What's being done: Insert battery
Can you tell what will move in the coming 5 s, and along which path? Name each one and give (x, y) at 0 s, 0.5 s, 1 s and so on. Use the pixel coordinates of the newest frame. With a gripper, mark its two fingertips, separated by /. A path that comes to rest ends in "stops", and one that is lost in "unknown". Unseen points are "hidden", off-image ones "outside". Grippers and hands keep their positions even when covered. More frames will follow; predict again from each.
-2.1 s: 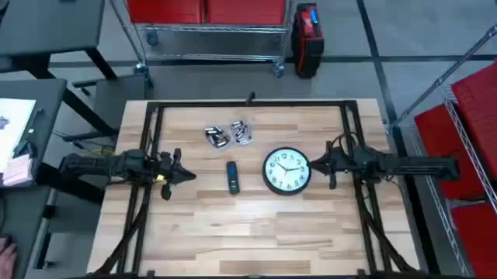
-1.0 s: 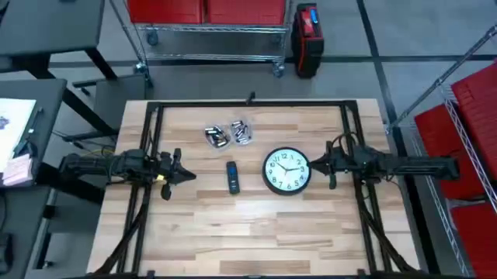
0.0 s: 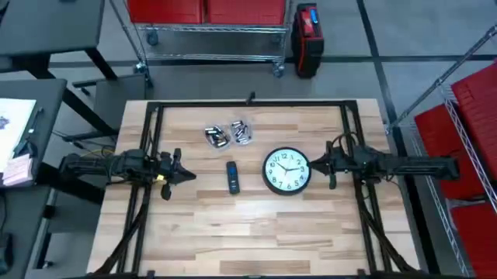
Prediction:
left gripper: (196, 177)/(196, 176) (196, 177)/(196, 176) (196, 177)/(196, 176) (195, 174)/(195, 172) (191, 164)/(191, 162) (192, 153)/(192, 151) (217, 142)/(217, 140) (241, 153)/(240, 150) (241, 158)/(235, 156) (240, 163)/(230, 162) (240, 169)/(225, 168)

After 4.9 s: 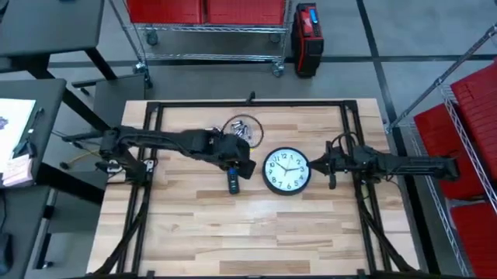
black remote control: (233, 177) (233, 177) (233, 177) (233, 178) (233, 179) (238, 182) (245, 180) stops
black battery cover: hidden hidden hidden hidden (231, 187) (235, 189) (242, 187) (243, 186) (243, 186) hidden hidden
left gripper: (240, 167)/(225, 167) (241, 174)/(223, 172) (241, 179)/(223, 177) (239, 181)/(225, 179) (238, 181)/(228, 178) (242, 182)/(233, 178) (252, 180)/(240, 174) (255, 175)/(241, 169) (256, 171)/(241, 164) (256, 174)/(240, 167) (255, 175)/(241, 169)

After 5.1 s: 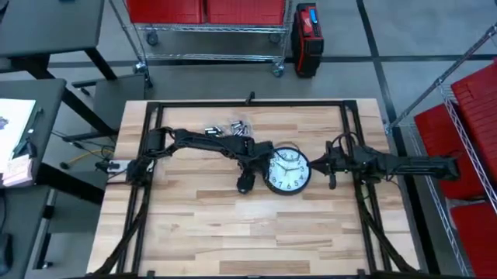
black battery cover: hidden (237, 183) (237, 183) hidden hidden hidden hidden (253, 178) stops
left gripper: (255, 174)/(241, 169) (245, 170)/(235, 167) (249, 166)/(231, 162) (250, 172)/(233, 168) (250, 178)/(235, 173) (249, 175)/(235, 173) (248, 170)/(235, 170) (247, 167)/(237, 173) (245, 168)/(239, 180) stops

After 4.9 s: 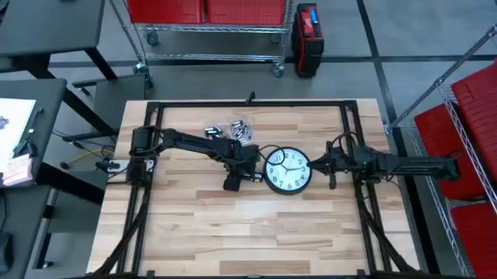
black remote control: (246, 175) (244, 165) (247, 157) (252, 155) (252, 149) (251, 145) (252, 144) (255, 144) (258, 144) (269, 135) (269, 135)
black battery cover: (254, 177) (252, 164) (254, 155) (259, 153) (259, 147) (259, 142) (260, 141) (263, 142) (266, 143) (276, 133) (276, 133)
left gripper: (242, 170)/(241, 179) (238, 160)/(238, 169) (239, 154)/(241, 162) (244, 153)/(246, 161) (244, 147)/(246, 155) (243, 142)/(245, 151) (243, 141)/(246, 150) (244, 140)/(247, 152) (245, 139)/(248, 153) (242, 136)/(246, 152) (245, 130)/(249, 146)
right gripper: (306, 165)/(306, 164) (306, 165)/(306, 164) (307, 161)/(307, 159) (309, 143)/(310, 140) (290, 144)/(294, 138) (271, 146)/(276, 137) (264, 146)/(268, 138) (265, 146)/(267, 139) (266, 146)/(266, 139) (280, 136)/(280, 129) (280, 136)/(280, 129)

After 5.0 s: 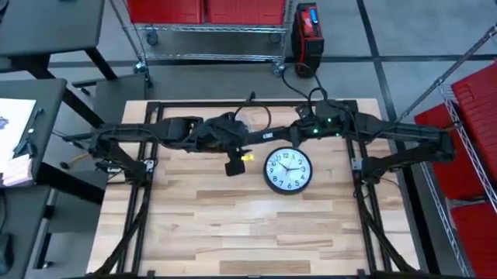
black remote control: (269, 135) (269, 133) (269, 134) (269, 134) (266, 136) (266, 136) (267, 137) (260, 138) (254, 142) (247, 161) (247, 196)
black battery cover: (276, 133) (276, 132) (276, 133) (276, 133) (273, 134) (274, 134) (277, 137) (275, 148) (286, 175) (287, 179) (287, 179)
left gripper: (245, 130)/(249, 146) (256, 128)/(259, 144) (260, 130)/(262, 142) (261, 131)/(262, 141) (260, 133)/(262, 142) (261, 133)/(262, 142) (261, 134)/(263, 143) (256, 134)/(258, 144) (250, 138)/(252, 148) (241, 153)/(243, 163) (231, 169)/(230, 184)
right gripper: (280, 136)/(280, 129) (279, 135)/(279, 129) (280, 136)/(280, 129) (278, 137)/(278, 130) (271, 140)/(273, 131) (272, 139)/(273, 132) (279, 138)/(280, 133) (281, 138)/(281, 135) (285, 145)/(286, 142) (287, 161)/(290, 153) (281, 181)/(285, 167)

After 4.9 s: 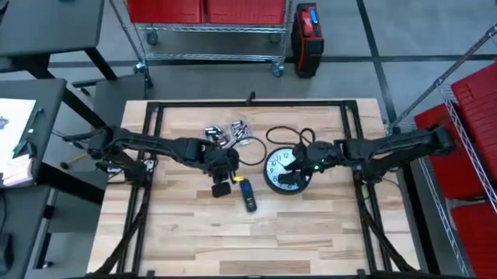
left gripper: (231, 168)/(230, 184) (231, 171)/(230, 187) (235, 178)/(233, 195) (236, 188)/(234, 203) (237, 194)/(235, 207) (235, 193)/(233, 204) (235, 191)/(233, 200) (237, 194)/(237, 203) (239, 196)/(240, 206) (231, 182)/(230, 193) (217, 159)/(214, 172)
right gripper: (281, 181)/(284, 167) (280, 184)/(288, 167) (283, 196)/(288, 176) (291, 205)/(295, 187) (294, 208)/(298, 191) (291, 202)/(297, 187) (286, 196)/(288, 181) (275, 199)/(276, 181) (263, 204)/(262, 188) (258, 205)/(254, 193) (256, 205)/(252, 196)

